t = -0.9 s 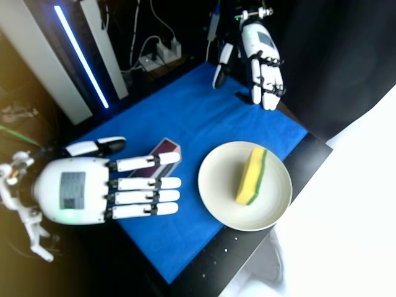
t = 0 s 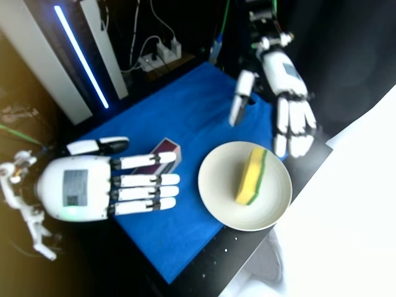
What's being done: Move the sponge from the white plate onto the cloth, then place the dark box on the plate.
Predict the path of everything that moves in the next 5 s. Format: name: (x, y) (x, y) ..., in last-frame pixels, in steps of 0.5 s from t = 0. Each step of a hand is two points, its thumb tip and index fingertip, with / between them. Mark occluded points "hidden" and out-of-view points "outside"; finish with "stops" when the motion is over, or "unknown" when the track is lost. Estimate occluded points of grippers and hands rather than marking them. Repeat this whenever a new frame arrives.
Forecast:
yellow and green sponge: (252, 176) (250, 174) (237, 157) (214, 110) (198, 97) stops
dark maroon and white box: (155, 168) (155, 168) (155, 168) (155, 168) (155, 168) (155, 168) (155, 168) (157, 163) (193, 134) (227, 158) (239, 173)
left robot hand: (127, 143)/(175, 157) (124, 136)/(176, 144) (124, 134)/(175, 142) (124, 128)/(175, 136) (123, 127)/(174, 135) (124, 148)/(175, 158) (130, 156)/(182, 164) (138, 160)/(171, 170) (175, 135)/(208, 145) (214, 162)/(246, 173) (228, 170)/(254, 171)
right robot hand: (233, 124)/(280, 155) (241, 148)/(276, 180) (242, 138)/(255, 160) (220, 92)/(226, 114) (204, 81)/(207, 102) (190, 85)/(207, 112) (182, 72)/(208, 102) (180, 71)/(207, 100) (180, 68)/(211, 97) (175, 54)/(218, 75) (174, 39)/(224, 67)

